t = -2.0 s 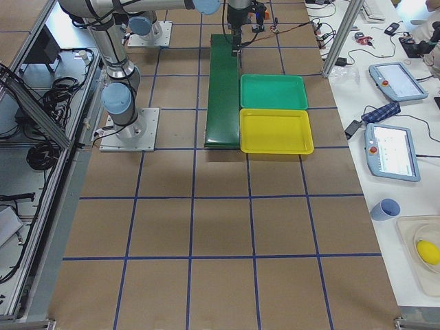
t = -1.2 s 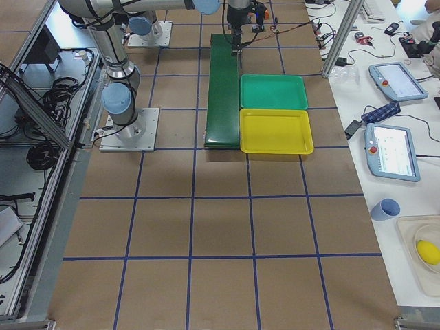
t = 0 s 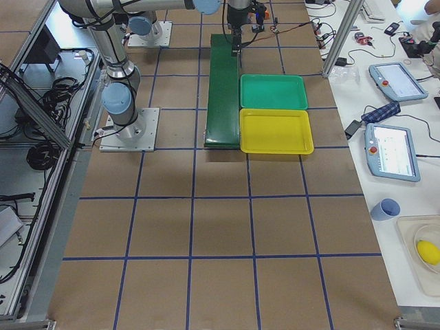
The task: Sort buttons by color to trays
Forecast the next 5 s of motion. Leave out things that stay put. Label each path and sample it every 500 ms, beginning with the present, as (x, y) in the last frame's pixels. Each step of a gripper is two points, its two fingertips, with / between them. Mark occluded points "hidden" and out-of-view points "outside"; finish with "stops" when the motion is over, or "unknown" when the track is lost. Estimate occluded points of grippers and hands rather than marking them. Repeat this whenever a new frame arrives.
robot's left gripper: outside outside outside outside outside outside/(256, 3) (259, 0)/(261, 8) (261, 4)/(262, 12) stops

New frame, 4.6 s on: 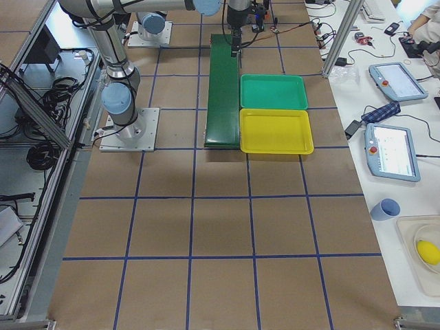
orange cylinder with white print: (266, 14) (266, 14) (266, 14) (266, 13) (266, 9) (262, 5) (253, 3) hidden hidden hidden (228, 37)
robot's left gripper: (262, 6)/(263, 14) (261, 6)/(262, 14) (261, 5)/(262, 13) (261, 5)/(262, 13) (261, 7)/(262, 15) (262, 4)/(263, 12) (253, 6)/(254, 13) (240, 19)/(240, 27) (230, 27)/(230, 35) (227, 27)/(227, 35) (226, 25)/(226, 34)

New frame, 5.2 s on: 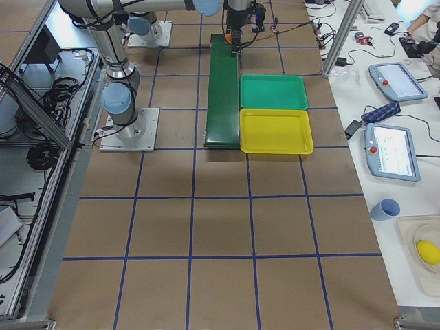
orange cylinder with white print: (228, 37) (228, 40) (228, 42) (228, 44) (228, 47) (227, 49) (227, 51) (225, 54) (224, 56) (223, 59) (223, 61)
robot's left gripper: (227, 21)/(227, 29) outside/(234, 6) outside outside/(249, 2) outside/(248, 7) (245, 1)/(247, 8) (245, 2)/(247, 9) (245, 3)/(247, 10) (244, 5)/(247, 11) outside/(249, 5) outside/(245, 4)

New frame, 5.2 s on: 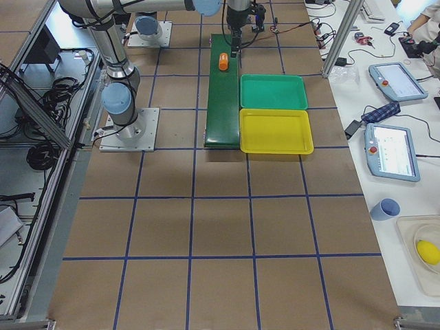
orange cylinder with white print: (223, 62) (223, 64) (223, 66) (223, 69) (223, 71) (223, 74) (223, 77) (223, 80) (223, 83) (223, 85) (223, 88)
plain orange cylinder: hidden hidden (228, 34) (228, 35) (227, 37) (226, 39) (226, 42) (226, 44) (226, 46) (225, 48) (225, 51)
robot's left gripper: (241, 4)/(241, 10) (233, 21)/(232, 28) (230, 28)/(229, 35) (228, 29)/(226, 36) (226, 27)/(225, 35) (232, 8)/(231, 16) outside/(241, 1) outside/(246, 5) (245, 6)/(246, 14) (243, 13)/(244, 20) (244, 16)/(244, 19)

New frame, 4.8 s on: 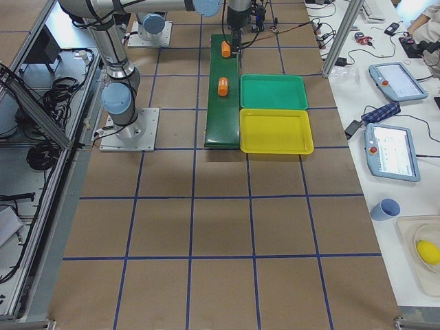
orange cylinder with white print: (223, 87) (223, 90) (223, 92) (223, 95) (222, 99) (222, 102) (222, 105) (222, 108) (222, 110) (222, 114) (222, 117)
plain orange cylinder: (225, 49) (225, 52) (225, 54) (225, 56) (225, 59) (225, 61) (225, 64) (225, 66) (225, 69) (225, 71) (225, 74)
yellow push button: hidden hidden hidden hidden hidden (226, 38) (226, 39) (226, 41) (226, 43) (226, 46) (226, 48)
robot's left gripper: (243, 16)/(244, 21) (244, 11)/(244, 14) (242, 10)/(242, 13) (232, 26)/(231, 28) (230, 31)/(229, 34) (227, 30)/(225, 37) (235, 15)/(234, 24) (237, 1)/(237, 8) (236, 9)/(236, 15) (233, 18)/(233, 24) (231, 23)/(231, 26)

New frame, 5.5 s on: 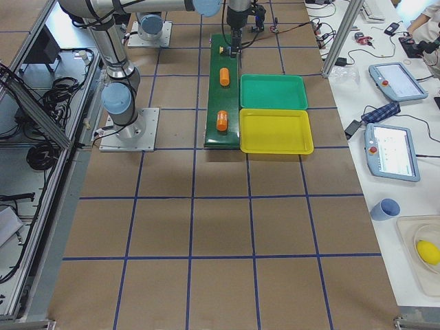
orange cylinder with white print: (222, 120) (222, 124) (222, 127) (222, 131) (222, 135) (221, 139) (221, 147) (221, 170) (221, 175) stops
plain orange cylinder: (225, 77) (225, 80) (225, 83) (224, 85) (224, 88) (224, 91) (224, 93) (224, 96) (224, 99) (224, 102) (224, 105)
yellow push button: (226, 51) (226, 53) (226, 56) (226, 58) (226, 60) (226, 63) (226, 65) (226, 68) (226, 70) (226, 72) (226, 75)
green push button: hidden hidden (228, 30) (227, 34) (227, 37) (227, 39) (227, 42) (227, 44) (227, 46) (227, 48) (227, 50)
robot's left gripper: (235, 13)/(235, 16) (233, 16)/(233, 19) (226, 30)/(226, 33) (225, 33)/(225, 36) (226, 29)/(224, 36) (233, 12)/(232, 20) (235, 7)/(237, 16) (237, 16)/(240, 24) (236, 24)/(240, 31) (235, 28)/(238, 32) (239, 21)/(241, 24)
robot's right gripper: (233, 43)/(234, 57) (233, 43)/(234, 57) (233, 43)/(234, 57) (233, 43)/(234, 57) (233, 43)/(234, 57) (233, 43)/(234, 57) (233, 43)/(234, 57) (234, 44)/(235, 58) (232, 49)/(233, 63) (228, 52)/(227, 66) (238, 64)/(237, 78)

